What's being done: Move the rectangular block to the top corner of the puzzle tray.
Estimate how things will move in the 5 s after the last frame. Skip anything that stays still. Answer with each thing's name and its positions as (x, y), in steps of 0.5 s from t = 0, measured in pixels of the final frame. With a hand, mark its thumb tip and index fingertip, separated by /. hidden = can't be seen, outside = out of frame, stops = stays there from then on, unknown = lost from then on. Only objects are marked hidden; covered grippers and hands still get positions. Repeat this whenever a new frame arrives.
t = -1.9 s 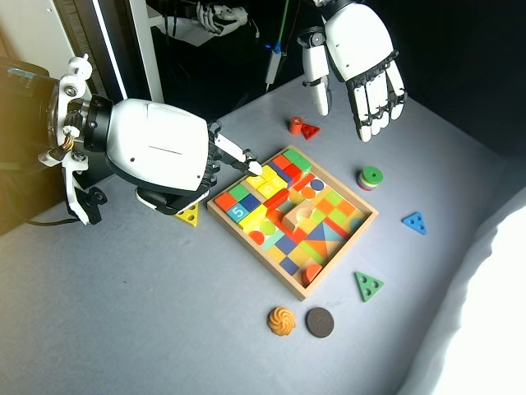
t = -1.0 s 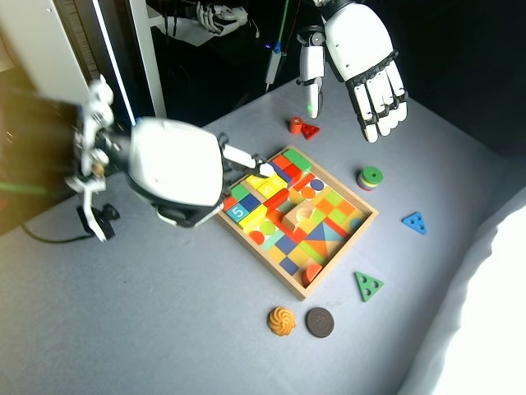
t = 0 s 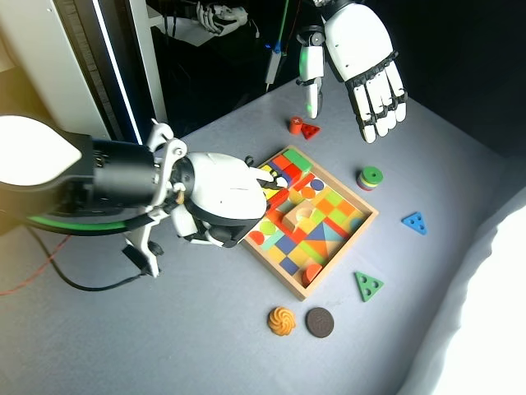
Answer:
left robot hand: (285, 184)/(258, 219) (294, 190)/(272, 223) (302, 197)/(286, 227) (308, 203)/(291, 229) (311, 205)/(292, 229) (311, 203)/(293, 226) (305, 202)/(287, 225) (293, 208)/(275, 231) (290, 218)/(272, 242) (295, 230)/(278, 253) (307, 242)/(289, 266)

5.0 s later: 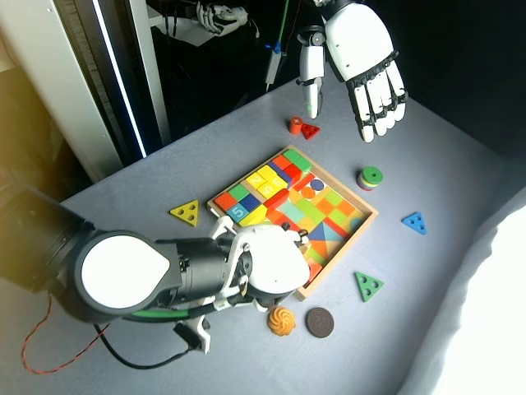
left robot hand: (307, 242)/(289, 266) (317, 255)/(300, 279) (323, 262)/(305, 286) (324, 262)/(306, 286) (345, 249)/(330, 273) (341, 237)/(328, 262) (323, 234)/(310, 258) (320, 233)/(307, 257) (330, 240)/(316, 264) (324, 249)/(311, 273) (323, 252)/(310, 276)

